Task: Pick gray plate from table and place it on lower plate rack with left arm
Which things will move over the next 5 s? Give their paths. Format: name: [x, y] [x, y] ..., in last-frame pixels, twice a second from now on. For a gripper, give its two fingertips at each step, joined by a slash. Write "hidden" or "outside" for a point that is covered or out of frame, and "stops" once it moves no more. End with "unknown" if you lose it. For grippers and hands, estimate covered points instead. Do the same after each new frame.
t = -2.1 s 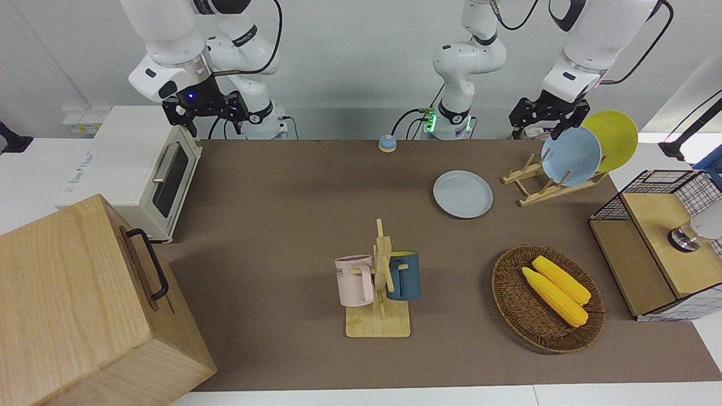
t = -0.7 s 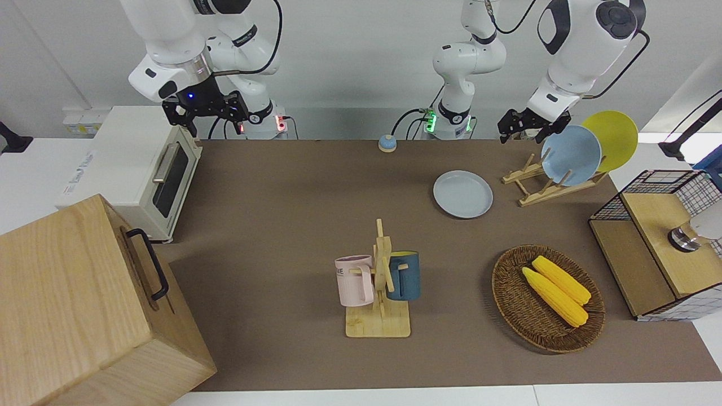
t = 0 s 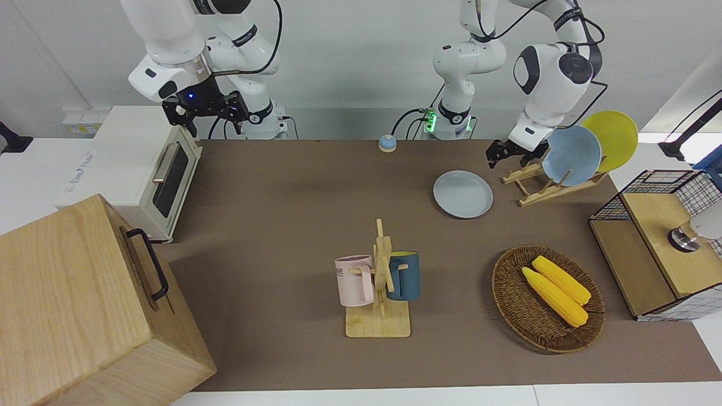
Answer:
gray plate: [463, 194] [463, 194] [463, 194] [463, 194] [463, 194] [462, 193] [462, 186] [466, 171] [472, 158] [490, 154] [516, 152]
robot's left gripper: [492, 166]/[521, 164] [483, 177]/[510, 175] [476, 182]/[502, 180] [475, 187]/[499, 186] [482, 190]/[490, 190] [486, 191]/[487, 191] [488, 185]/[489, 185] [496, 164]/[498, 164] [503, 150]/[505, 150] [519, 146]/[520, 146] [547, 136]/[549, 136]

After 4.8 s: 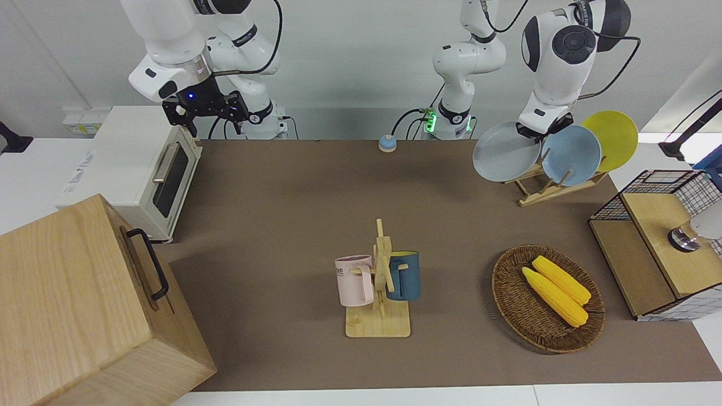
gray plate: [507, 152] [531, 151] [541, 156] [547, 159] [540, 168] [537, 173] stops
robot's left gripper: [537, 140]/[538, 140] [561, 131]/[562, 131] [567, 132]/[568, 131] [569, 134]/[571, 133] [560, 145]/[561, 144] [550, 152]/[567, 142] [541, 155]/[570, 138] [528, 153]/[561, 139] [517, 147]/[549, 140] [518, 144]/[550, 142] [524, 155]/[559, 154]

